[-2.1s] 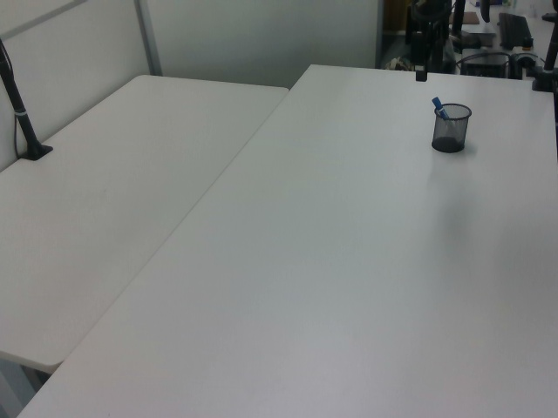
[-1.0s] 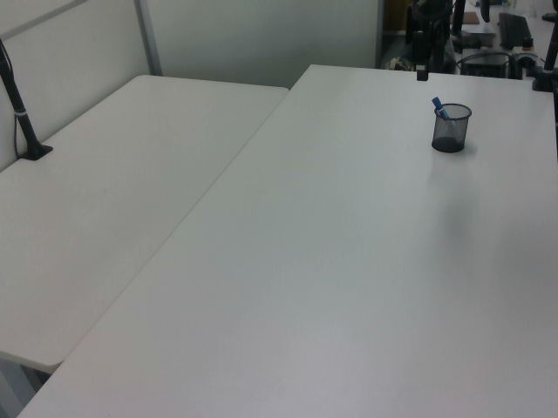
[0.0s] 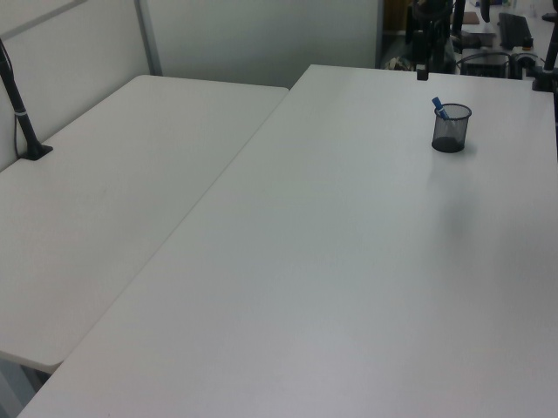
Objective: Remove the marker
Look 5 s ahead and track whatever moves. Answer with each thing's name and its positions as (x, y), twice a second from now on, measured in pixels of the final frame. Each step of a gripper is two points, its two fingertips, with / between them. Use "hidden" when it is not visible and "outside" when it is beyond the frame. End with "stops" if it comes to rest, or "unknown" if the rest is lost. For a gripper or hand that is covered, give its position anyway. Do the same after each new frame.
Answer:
gripper: (437, 63)/(422, 79) (437, 63)/(422, 79) (437, 63)/(423, 79) (437, 63)/(423, 79) (438, 63)/(423, 79) (439, 63)/(424, 80) (439, 63)/(424, 80) (439, 63)/(424, 79) (443, 64)/(430, 81) (443, 66)/(430, 82) (436, 83)/(427, 101)

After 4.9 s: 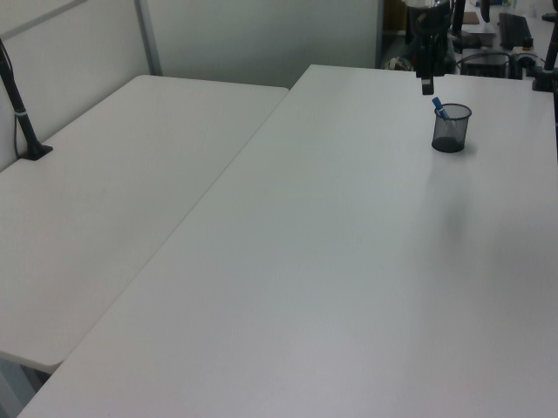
blue and white marker: (446, 119) (446, 119) (446, 119) (446, 119) (446, 119) (446, 119) (446, 119) (446, 118) (447, 90) (448, 77) (438, 116)
gripper: (438, 76)/(428, 94) (423, 103)/(415, 122) (421, 102)/(414, 120) (438, 71)/(434, 87) (433, 86)/(427, 101) (434, 95)/(432, 105) (434, 102)/(433, 106) (434, 101)/(433, 104) (434, 72)/(433, 75) (436, 47)/(436, 49) (416, 95)/(416, 98)

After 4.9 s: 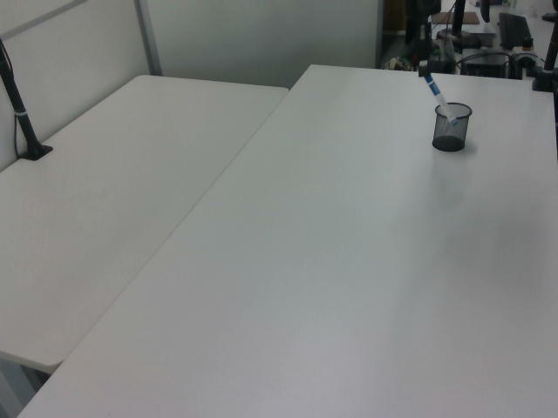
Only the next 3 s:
blue and white marker: (440, 97) (432, 161) (427, 193) (421, 206) stops
gripper: (423, 74)/(423, 76) (409, 141)/(409, 144) (400, 179)/(400, 183) (393, 190)/(391, 196) (392, 172)/(383, 194) (403, 109)/(391, 126) (433, 57)/(421, 68)

